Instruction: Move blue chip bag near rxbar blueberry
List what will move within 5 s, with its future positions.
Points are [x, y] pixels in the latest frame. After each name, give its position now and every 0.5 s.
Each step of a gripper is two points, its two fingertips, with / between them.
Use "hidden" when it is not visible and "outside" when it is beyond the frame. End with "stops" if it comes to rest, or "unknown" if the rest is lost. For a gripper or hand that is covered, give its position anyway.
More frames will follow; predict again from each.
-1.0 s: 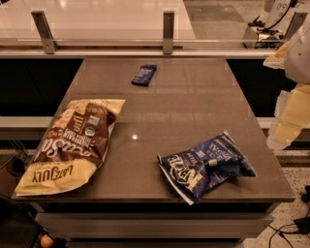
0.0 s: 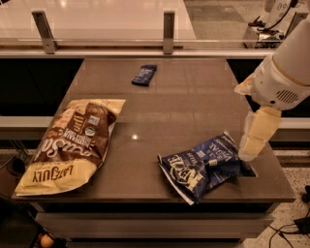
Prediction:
blue chip bag: [205, 166] [205, 166] [205, 166] [205, 165] [203, 162] [203, 161] [203, 162] [203, 162] [203, 162] [220, 134] [243, 94]
robot gripper: [235, 90]/[245, 158] [221, 104]/[231, 173] [206, 119]/[217, 187] [195, 132]/[205, 192] [193, 145]/[198, 181] [192, 148]/[198, 176] [191, 148]/[198, 176] [191, 148]/[198, 176] [191, 148]/[198, 176] [210, 119]/[214, 141] [232, 77]/[233, 99]

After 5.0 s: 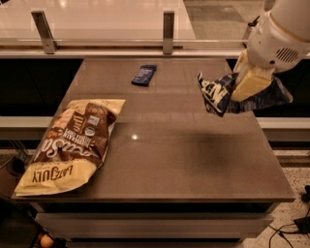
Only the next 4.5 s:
blue chip bag: [243, 94] [244, 60] [237, 34] [225, 22] [214, 30] [209, 37] [202, 40] [191, 45] [185, 49] [183, 50]
robot gripper: [232, 77]/[233, 99] [234, 46]/[234, 66] [228, 24]/[228, 41] [219, 15]/[218, 29] [208, 22]/[207, 36] [205, 31]/[204, 42] [199, 34]/[198, 45] [188, 40]/[186, 50] [182, 44]/[180, 53] [180, 45]/[179, 54]

